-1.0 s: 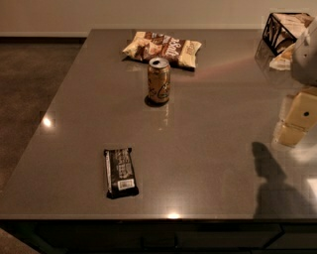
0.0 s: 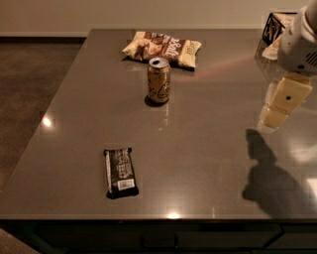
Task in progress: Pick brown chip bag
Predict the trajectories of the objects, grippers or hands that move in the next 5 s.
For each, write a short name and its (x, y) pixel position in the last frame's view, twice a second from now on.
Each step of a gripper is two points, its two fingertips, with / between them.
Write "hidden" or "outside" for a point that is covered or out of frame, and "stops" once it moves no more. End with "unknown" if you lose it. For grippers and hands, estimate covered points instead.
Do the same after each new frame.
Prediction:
robot gripper: (265, 130)/(264, 54) (249, 108)/(258, 44) (233, 87)/(251, 35) (221, 79)/(242, 35) (209, 71)/(233, 34) (198, 67)/(222, 36) (186, 70)/(211, 42) (176, 73)/(202, 46) (167, 72)/(193, 47) (165, 68)/(187, 45) (168, 65)/(181, 49)

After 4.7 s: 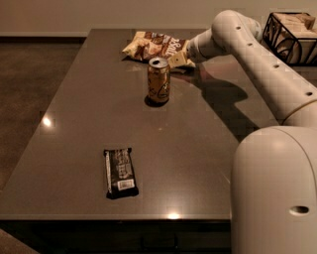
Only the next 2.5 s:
brown chip bag: (162, 50) (160, 49) (162, 50) (167, 51) (171, 46) (174, 42)
robot gripper: (165, 66)/(185, 45) (170, 64)/(179, 51) (180, 57)/(183, 49) (188, 47)/(189, 40) (191, 31)/(191, 26) (193, 21)/(192, 16)

